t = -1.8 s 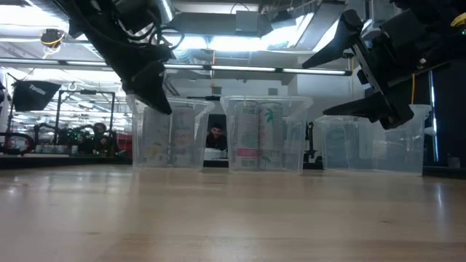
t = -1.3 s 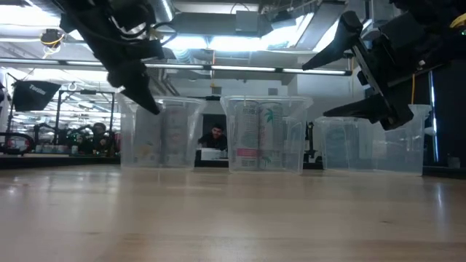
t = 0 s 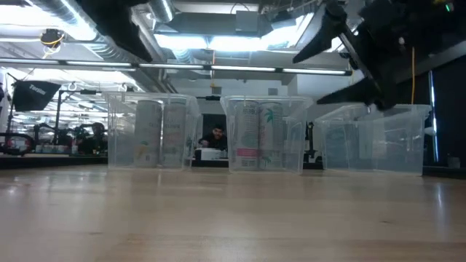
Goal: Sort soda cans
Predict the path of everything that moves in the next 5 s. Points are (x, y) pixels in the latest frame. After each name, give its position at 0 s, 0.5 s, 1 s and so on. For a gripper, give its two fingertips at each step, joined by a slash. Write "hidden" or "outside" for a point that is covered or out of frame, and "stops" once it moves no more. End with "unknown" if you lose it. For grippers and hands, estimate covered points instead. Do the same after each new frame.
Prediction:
blue and silver can: hidden hidden hidden hidden hidden hidden (432, 47) (367, 46) (352, 81) (363, 110) (363, 129)
robot's left gripper: (152, 62)/(148, 57) (180, 29)/(175, 19) (185, 28)/(180, 20) (185, 31)/(178, 25) (185, 29)/(179, 22) (185, 29)/(179, 22) (185, 29)/(179, 23) (185, 31)/(178, 24) stops
robot's right gripper: (315, 102)/(294, 62) (388, 24)/(338, 24) outside outside outside outside outside (380, 41)/(361, 37) (366, 72)/(354, 68) (372, 99)/(362, 96) (369, 117)/(360, 115)

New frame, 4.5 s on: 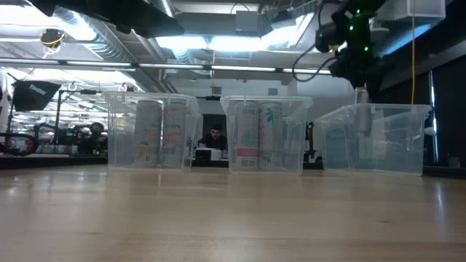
blue and silver can: (363, 110) (363, 129) (362, 144) stops
robot's left gripper: (184, 32)/(178, 27) (184, 32)/(178, 27) (184, 32)/(178, 27) (184, 32)/(178, 27) (184, 33)/(177, 28) (183, 36)/(176, 30) (183, 36)/(176, 30) (184, 34)/(177, 28) (186, 26)/(180, 18) (187, 20)/(182, 15) (187, 20)/(182, 15)
robot's right gripper: (372, 99)/(362, 96) (369, 117)/(360, 115) (370, 128)/(357, 125) (377, 104)/(363, 103) (359, 70)/(342, 70) (375, 21)/(344, 31) outside outside outside outside outside

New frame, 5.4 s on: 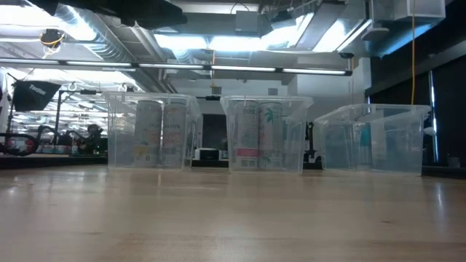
blue and silver can: hidden hidden hidden hidden hidden (332, 71) (331, 66) (346, 82) (343, 104) (339, 127) (336, 142)
robot's left gripper: (187, 20)/(182, 14) (188, 19)/(182, 13) (188, 17)/(182, 11) (188, 17)/(183, 11) (187, 20)/(182, 14) (187, 21)/(181, 15) (187, 22)/(181, 16) (187, 23)/(181, 16) (187, 23)/(181, 16) (185, 29)/(179, 22) (186, 28)/(180, 20)
robot's right gripper: outside outside outside outside outside/(434, 77) (358, 62)/(332, 58) (351, 58)/(332, 53) (366, 71)/(349, 70) (354, 93)/(337, 95) (350, 114)/(334, 116) (350, 125)/(333, 126)

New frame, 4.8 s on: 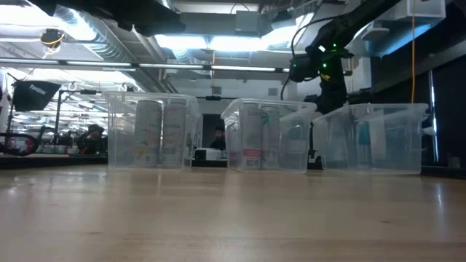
robot's left gripper: (186, 28)/(180, 21) (186, 28)/(180, 21) (185, 28)/(180, 21) (186, 28)/(180, 20) (175, 68)/(171, 54) (184, 35)/(179, 20) outside outside outside outside outside
robot's right gripper: (351, 123)/(335, 125) (353, 125)/(329, 126) (356, 116)/(337, 116) (351, 90)/(331, 86) (334, 70)/(311, 56) (331, 103)/(308, 76) (344, 114)/(325, 83) (342, 107)/(323, 76) (339, 137)/(319, 106) (332, 154)/(311, 121) (329, 152)/(309, 120)

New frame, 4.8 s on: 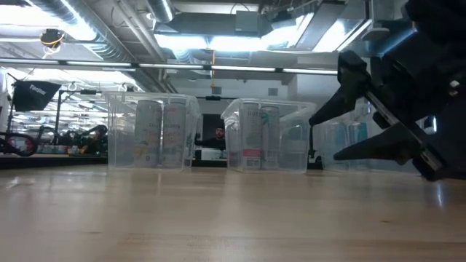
blue and silver can: hidden hidden hidden hidden hidden hidden (145, 60) (179, 99) (185, 123) stops
robot's left gripper: outside outside outside outside outside outside (156, 44)/(136, 24) (189, 89)/(175, 77) (201, 109)/(186, 100) (176, 59)/(159, 37) (100, 6)/outside
robot's right gripper: (332, 157)/(310, 124) (329, 151)/(308, 119) (333, 152)/(310, 120) (333, 152)/(310, 120) (341, 152)/(316, 118) (377, 150)/(343, 111) (393, 141)/(358, 102) (386, 138)/(355, 101) (384, 141)/(354, 103) (372, 126)/(347, 89) (301, 57)/(281, 20)

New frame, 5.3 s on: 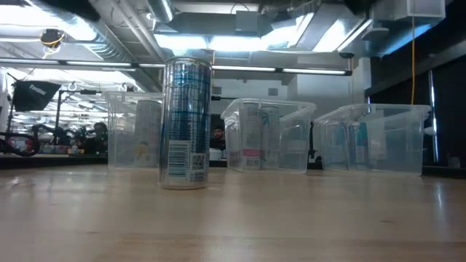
blue and silver can: (185, 124) (185, 124) (185, 124) (185, 124) (185, 123) (186, 122) (226, 84) (301, 49) (335, 53) (342, 83) (353, 117)
robot's left gripper: (100, 18)/outside (112, 35)/(94, 34) (115, 37)/(99, 36) stops
robot's right gripper: (251, 3)/outside outside (208, 32)/(177, 27) (200, 63)/(169, 54) (196, 89)/(166, 76) (191, 92)/(166, 82) (226, 55)/(200, 49) (302, 24)/(281, 20) (334, 36)/(323, 30) (338, 65)/(331, 59) (341, 105)/(336, 99)

